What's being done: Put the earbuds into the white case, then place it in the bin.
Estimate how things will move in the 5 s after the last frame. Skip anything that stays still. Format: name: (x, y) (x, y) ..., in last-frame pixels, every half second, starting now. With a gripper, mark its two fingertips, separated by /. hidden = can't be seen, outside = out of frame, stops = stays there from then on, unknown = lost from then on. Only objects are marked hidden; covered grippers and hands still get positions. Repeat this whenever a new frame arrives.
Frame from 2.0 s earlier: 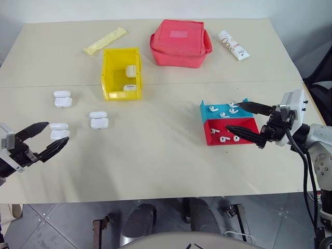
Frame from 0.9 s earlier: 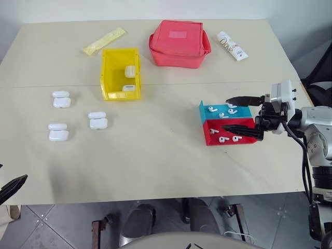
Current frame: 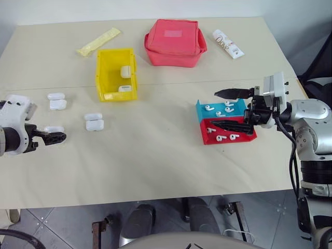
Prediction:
white earbud case: (54, 135) (56, 134) (52, 138) (49, 139) (49, 138) (49, 138) (44, 134) (45, 132) (47, 132) (50, 130) (50, 129)
left gripper: (60, 136)/(66, 136) (56, 136)/(61, 139) (59, 133)/(66, 135) (52, 142)/(57, 145) (49, 155)/(54, 156) (53, 147)/(58, 150) (42, 143)/(46, 145) (44, 139)/(49, 142) (57, 127)/(63, 131) (57, 127)/(66, 134) (56, 127)/(65, 134)

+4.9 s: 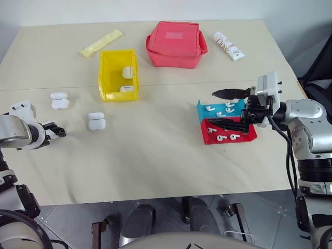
white earbud case: (96, 121) (93, 123) (93, 123) (95, 122) (96, 122) (99, 122) (102, 122) (104, 121) (106, 120) (106, 119) (149, 110)
white earbud case: (50, 130) (50, 127) (49, 125) (52, 124) (53, 123) (53, 123) (54, 123) (57, 122) hidden hidden (58, 120)
left gripper: (57, 127)/(66, 134) (52, 128)/(62, 134) (46, 131)/(62, 138) (68, 122)/(78, 124) (93, 120)/(101, 125) (107, 119)/(113, 126) (108, 122)/(113, 129) (110, 123)/(114, 130) (110, 122)/(114, 129) (109, 121)/(113, 128) (147, 107)/(156, 124)
right gripper: (212, 94)/(206, 120) (212, 94)/(206, 120) (215, 94)/(209, 121) (216, 92)/(210, 119) (219, 94)/(213, 121) (220, 96)/(213, 123) (220, 99)/(213, 125) (222, 100)/(214, 126) (224, 100)/(216, 126) (226, 98)/(218, 125) (235, 102)/(223, 128)

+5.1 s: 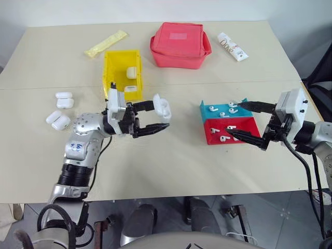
white earbud case: (162, 109) (182, 130) (180, 126) (181, 132) (178, 135) (175, 139) (174, 140) (174, 140) (174, 140) (179, 135) (187, 125)
white earbud case: (58, 120) (62, 119) (65, 117) (63, 118) (63, 119) (61, 119) (60, 120) stops
white earbud: (225, 139) (227, 140) (229, 141) (228, 140) (228, 140) (227, 139) (226, 139) (225, 139) (224, 140) (205, 117) (189, 112)
left gripper: (160, 104)/(170, 125) (179, 122)/(186, 146) (178, 119)/(186, 142) (178, 124)/(187, 148) (175, 127)/(184, 151) (173, 130)/(182, 154) (172, 132)/(181, 155) (172, 132)/(181, 155) (172, 131)/(181, 155) (177, 128)/(186, 150) (185, 118)/(193, 141)
right gripper: (237, 104)/(225, 129) (255, 129)/(241, 148) (259, 147)/(251, 157) (248, 142)/(242, 154) (236, 136)/(231, 147) (229, 133)/(224, 143) (226, 134)/(221, 144) (225, 136)/(221, 144) (223, 137)/(220, 144) (202, 112)/(201, 121) (187, 106)/(184, 115)

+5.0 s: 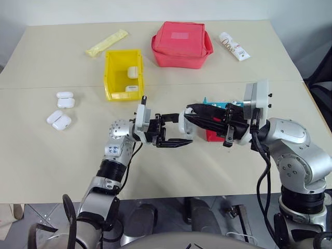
white earbud case: (187, 125) (186, 126) (187, 122) (190, 122) (187, 127) (187, 125) (181, 118) (172, 117) (164, 116) (166, 112) (169, 123)
white earbud: (189, 112) (185, 110) (190, 110) (193, 111) (190, 117) (190, 116) hidden (203, 140) stops
left gripper: (185, 118)/(193, 141) (185, 118)/(193, 142) (186, 116)/(193, 138) (188, 115)/(196, 138) (186, 119)/(194, 143) (185, 117)/(193, 141) (179, 111)/(188, 133) (170, 111)/(179, 133) (162, 111)/(171, 132) (164, 106)/(174, 128) (167, 116)/(177, 139)
right gripper: (187, 106)/(184, 115) (183, 105)/(179, 114) (188, 105)/(185, 113) (191, 106)/(187, 114) (188, 112)/(185, 120) (189, 110)/(186, 119) (181, 110)/(175, 135) (219, 111)/(206, 132) (258, 124)/(240, 143) (271, 128)/(253, 150) (256, 126)/(249, 141)

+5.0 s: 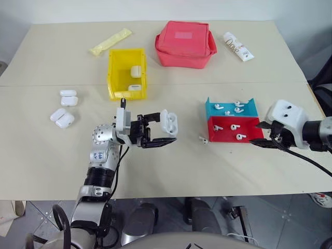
white earbud case: (169, 123) (166, 128) (164, 128) (163, 128) (163, 128) (162, 128) (162, 128) (162, 128) (162, 128) (163, 128) (169, 130)
white earbud: (241, 137) (239, 136) (239, 136) (239, 136) (239, 135) (239, 133) (239, 133) (239, 133) (239, 133) (239, 131) (232, 123)
red and blue tray: (233, 121) (231, 120) (232, 120) (231, 120) (231, 119) (230, 118) stops
left gripper: (167, 116)/(177, 139) (164, 120)/(175, 142) (162, 121)/(174, 143) (161, 121)/(173, 142) (160, 121)/(173, 142) (160, 121)/(172, 142) (160, 121)/(172, 142) (160, 121)/(172, 142) (160, 121)/(172, 141) (160, 121)/(172, 142) (166, 124)/(177, 146)
right gripper: (256, 126)/(249, 141) (244, 127)/(239, 143) (238, 128)/(234, 144) (236, 128)/(234, 144) (237, 128)/(234, 141) (237, 128)/(234, 140) (237, 127)/(235, 139) (237, 126)/(236, 138) (238, 127)/(236, 137) (237, 127)/(235, 134) (231, 119)/(228, 126)

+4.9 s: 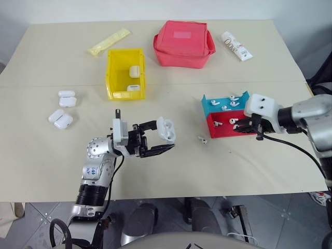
white earbud case: (166, 130) (179, 130) (183, 128) (185, 128) (189, 130) (189, 129) (187, 128) (188, 126) (189, 124) (179, 118) (166, 111)
white earbud: (237, 127) (213, 110) (195, 114) (189, 118) (192, 123) (193, 123) (191, 122) (192, 120) (193, 119) (183, 113) (170, 106)
left gripper: (163, 123)/(175, 145) (177, 124)/(186, 147) (182, 121)/(190, 145) (184, 121)/(191, 146) (187, 123)/(192, 147) (187, 122)/(194, 146) (186, 121)/(194, 145) (186, 120)/(195, 143) (187, 118)/(196, 140) (177, 113)/(186, 133) (164, 107)/(174, 126)
right gripper: (236, 122)/(233, 130) (212, 104)/(208, 113) (193, 108)/(189, 117) (187, 112)/(184, 121) (191, 118)/(188, 126) (191, 117)/(188, 126) (188, 115)/(186, 125) (199, 104)/(196, 114) (213, 90)/(209, 100) (253, 96)/(239, 111) (280, 102)/(257, 123)

